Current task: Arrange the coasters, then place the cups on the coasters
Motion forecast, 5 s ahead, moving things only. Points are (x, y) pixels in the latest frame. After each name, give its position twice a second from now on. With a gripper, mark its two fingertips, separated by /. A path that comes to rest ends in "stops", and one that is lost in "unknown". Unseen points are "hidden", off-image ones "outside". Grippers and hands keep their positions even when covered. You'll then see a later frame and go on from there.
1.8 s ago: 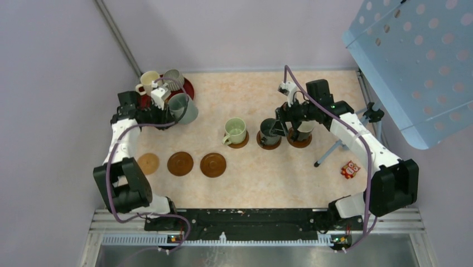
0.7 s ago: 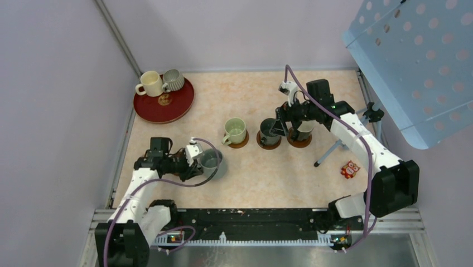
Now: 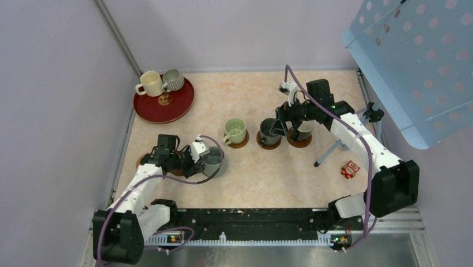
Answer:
robot's left gripper: (202, 167)/(203, 170) (201, 165)/(202, 168) (200, 164)/(204, 172) (196, 164)/(201, 173) (198, 171)/(200, 178) (191, 146)/(198, 160) (164, 103)/(176, 109) (147, 95)/(159, 98) (135, 85)/(149, 91) (135, 82)/(148, 88) (146, 89)/(155, 94)

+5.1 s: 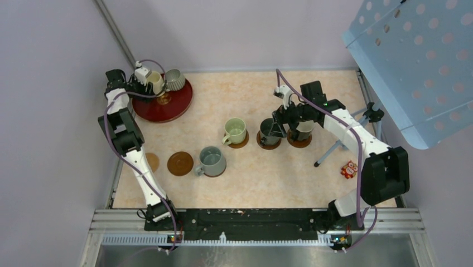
cream mug: (154, 83) (156, 86) (160, 96) (160, 98) (160, 95) (160, 96) (158, 115) (164, 136) (174, 153) (177, 159) (177, 160)
robot's left gripper: (148, 91)/(156, 96) (149, 93)/(151, 94) (152, 104)/(155, 105) (151, 110)/(155, 111) (154, 108)/(156, 108) (154, 107)/(157, 108) (149, 116)/(151, 117) (158, 149)/(160, 151) (167, 166)/(169, 169) (167, 169)/(169, 171) (170, 170)/(171, 172)

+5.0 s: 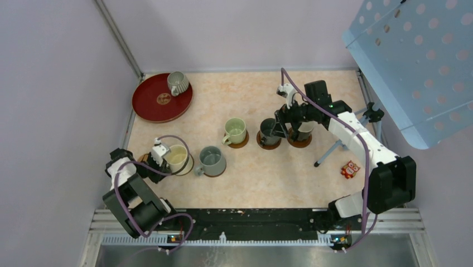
ribbed grey cup: (177, 83) (177, 83) (177, 83) (177, 83) (177, 83) (177, 83) (177, 83) (178, 83) (175, 85) (169, 91) (163, 97)
robot's left gripper: (169, 170)/(171, 172) (167, 167)/(173, 174) (162, 165)/(168, 173) (165, 171)/(169, 175) (154, 153)/(161, 161) (153, 118)/(162, 124) (163, 97)/(174, 99) (169, 91)/(180, 93) (171, 92)/(174, 93) (160, 105)/(163, 105) (157, 108)/(163, 109)

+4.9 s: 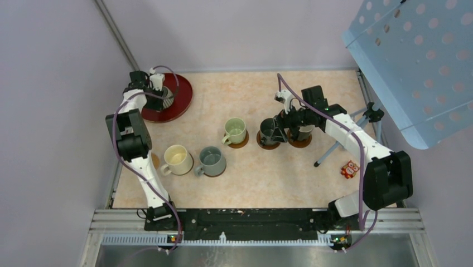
ribbed grey cup: (163, 97) (163, 95) (150, 96) (144, 114) (141, 135) (140, 148) (144, 155) (145, 158) stops
robot's left gripper: (156, 108)/(163, 109) (160, 108)/(162, 109) (151, 112)/(154, 113) (135, 128)/(138, 128) (134, 153)/(136, 154) (134, 166)/(137, 167) (134, 170)/(137, 171) (136, 173)/(139, 174) (136, 173)/(138, 175) (134, 172)/(141, 176) (133, 172)/(144, 178)

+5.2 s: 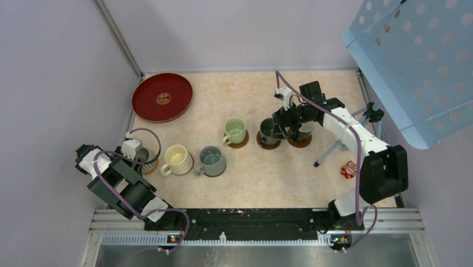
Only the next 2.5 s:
round dark red tray: (163, 97) (163, 97) (163, 97) (163, 97) (165, 99) (171, 103)
robot's left gripper: (129, 169)/(142, 177) (118, 157)/(133, 165) (123, 133)/(139, 144) (163, 102)/(175, 109) (178, 97)/(187, 100) (196, 110)/(203, 112)

